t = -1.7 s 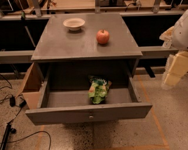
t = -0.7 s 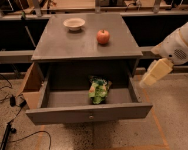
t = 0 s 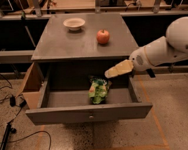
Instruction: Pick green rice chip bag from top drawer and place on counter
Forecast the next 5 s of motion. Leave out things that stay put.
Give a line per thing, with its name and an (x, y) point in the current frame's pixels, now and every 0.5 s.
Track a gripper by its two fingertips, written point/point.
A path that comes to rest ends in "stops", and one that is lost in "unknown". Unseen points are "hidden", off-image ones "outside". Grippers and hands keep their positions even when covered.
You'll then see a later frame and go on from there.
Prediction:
green rice chip bag: (99, 89) (99, 89) (99, 89) (99, 89) (99, 89) (97, 89) (95, 87) (98, 83) (107, 78) (116, 74) (128, 61)
robot gripper: (107, 75)/(112, 70) (105, 72)/(110, 68) (100, 78)/(105, 73) (93, 88)/(98, 82) (90, 92)/(95, 86) (89, 94)/(94, 87) (88, 91)/(92, 87) (92, 87)/(95, 85) (102, 83)/(104, 80) (111, 79)/(113, 76) (125, 66)/(128, 63)

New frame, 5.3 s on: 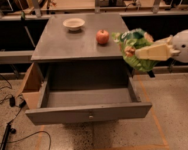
green rice chip bag: (137, 49) (128, 44) (95, 56) (73, 62) (72, 57) (74, 51) (80, 40) (72, 41) (65, 41) (60, 42) (60, 42)
robot gripper: (136, 54)/(139, 51) (129, 49)/(132, 46) (96, 61)/(99, 58) (74, 66)/(77, 63) (75, 58)/(77, 56) (77, 49)/(79, 47) (83, 37)/(85, 35) (74, 37)/(76, 35) (66, 38)/(69, 35) (61, 38)/(63, 36) (59, 39)/(62, 36)

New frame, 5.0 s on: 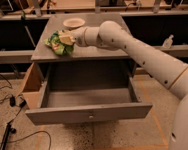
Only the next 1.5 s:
green rice chip bag: (60, 42) (62, 44) (65, 44) (66, 44)
robot gripper: (59, 39)/(62, 36) (57, 43)/(63, 33) (55, 47)/(68, 30) (69, 42)/(80, 31)

